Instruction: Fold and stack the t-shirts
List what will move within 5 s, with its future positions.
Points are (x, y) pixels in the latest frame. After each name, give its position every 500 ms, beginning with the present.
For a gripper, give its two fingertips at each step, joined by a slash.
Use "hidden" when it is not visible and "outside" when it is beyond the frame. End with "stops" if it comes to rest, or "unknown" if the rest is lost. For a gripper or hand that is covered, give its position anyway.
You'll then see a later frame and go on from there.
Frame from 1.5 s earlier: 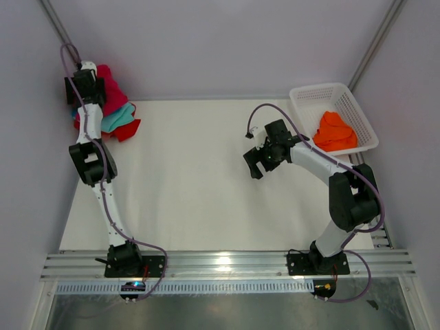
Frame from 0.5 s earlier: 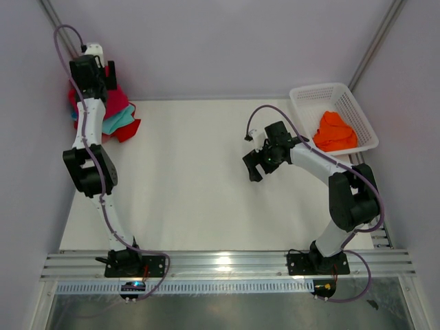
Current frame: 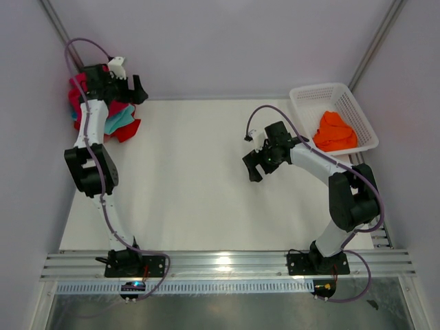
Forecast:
robot's left gripper: (130, 93)/(148, 96) (155, 112)/(168, 113) (153, 114)/(168, 117) (148, 95)/(166, 98) (144, 104)/(163, 106) (124, 110)/(144, 110) (120, 102)/(141, 102) (140, 96)/(157, 98) (139, 106)/(156, 107) (158, 111)/(172, 118) (147, 145)/(166, 158)
robot's right gripper: (251, 180)/(265, 167) (251, 180)/(265, 168) (251, 182)/(265, 169) (251, 182)/(265, 169) (251, 182)/(265, 169) (251, 182)/(265, 170) (250, 182)/(264, 170) (250, 183)/(263, 171) (250, 184)/(263, 171) (249, 182)/(262, 169) (262, 153)/(281, 140)

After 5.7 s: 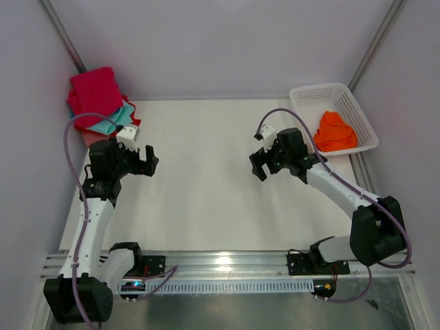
robot's left gripper: (135, 153)/(158, 160) (94, 157)/(120, 152) (88, 156)/(114, 149) (90, 157)/(116, 151) (100, 158)/(125, 154) (110, 157)/(135, 155) stops
robot's right gripper: (254, 171)/(270, 157) (251, 177)/(265, 162) (251, 179)/(264, 165) (251, 179)/(264, 164) (259, 166)/(278, 154) (290, 129)/(315, 124) (312, 110)/(334, 108) (327, 121)/(349, 120) (319, 133)/(341, 133) (321, 134)/(332, 134) (314, 138)/(335, 139)

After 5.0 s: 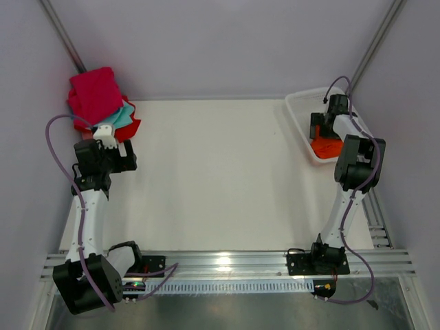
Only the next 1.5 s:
robot's left gripper: (111, 158)/(135, 157) (119, 158)/(142, 157) (122, 156)/(144, 157) (124, 156)/(146, 157)
robot's right gripper: (314, 138)/(335, 138) (314, 114)/(337, 114) (280, 141)/(290, 129) (268, 160)/(272, 146)

